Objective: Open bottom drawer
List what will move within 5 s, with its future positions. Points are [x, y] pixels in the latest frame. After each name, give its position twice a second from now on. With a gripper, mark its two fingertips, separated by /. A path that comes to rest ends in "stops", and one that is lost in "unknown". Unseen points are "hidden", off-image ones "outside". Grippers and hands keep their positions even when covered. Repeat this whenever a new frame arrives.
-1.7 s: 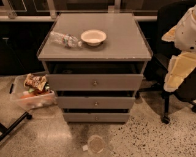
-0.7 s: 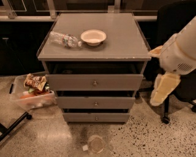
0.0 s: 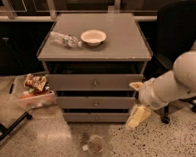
robot gripper: [130, 85]/[128, 128] [115, 100]/[107, 136] [111, 103]/[100, 136] [111, 102]/[98, 134] [109, 105]/[94, 133] [105, 108]/[90, 135] [100, 109]/[87, 134] [96, 110]/[84, 134] [95, 111]/[83, 134] [94, 112]/[84, 135] [94, 112]/[85, 134]

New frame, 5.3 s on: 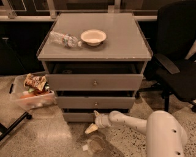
robot gripper: [94, 111]/[86, 133] [94, 109]/[86, 131] [94, 109]/[86, 130] [93, 109]/[85, 129] [93, 109]/[85, 127] [92, 110]/[86, 124] [91, 111]/[89, 118] [91, 113]/[89, 119] [91, 113]/[89, 120] stops

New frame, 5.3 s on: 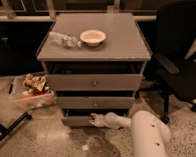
grey drawer with knob: [96, 118] [96, 118] [96, 118] [96, 119] [96, 119] [96, 119] [96, 119] [96, 120] [96, 122] [96, 123] [96, 124]
robot gripper: [91, 114]/[89, 121] [91, 115]/[89, 121] [91, 115]/[89, 122] [93, 115]/[90, 132] [93, 114]/[89, 136] [92, 114]/[89, 137] [91, 114]/[88, 138] [90, 118]/[87, 135] [90, 121]/[88, 134] [90, 123]/[89, 135] [90, 126]/[89, 136]

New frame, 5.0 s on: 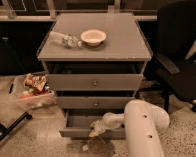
robot gripper: [90, 126]/[89, 136] [92, 126]/[90, 148] [92, 129]/[90, 151] [92, 133]/[91, 141] [93, 131]/[92, 134] [94, 126]/[93, 128] [93, 123]/[92, 126] stops

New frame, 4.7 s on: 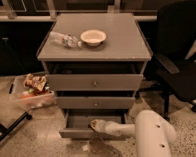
grey drawer with knob: [96, 124] [96, 125] [96, 127] [96, 131] [96, 134] [96, 135] [96, 136] [96, 136] stops
robot gripper: [91, 122]/[91, 125] [92, 124]/[91, 126] [95, 122]/[93, 130] [97, 121]/[93, 139] [99, 122]/[95, 146] [101, 125]/[98, 150] [102, 128]/[99, 152] [102, 129]/[99, 153] [102, 132]/[100, 155] [103, 134]/[100, 156] [104, 134]/[103, 156]

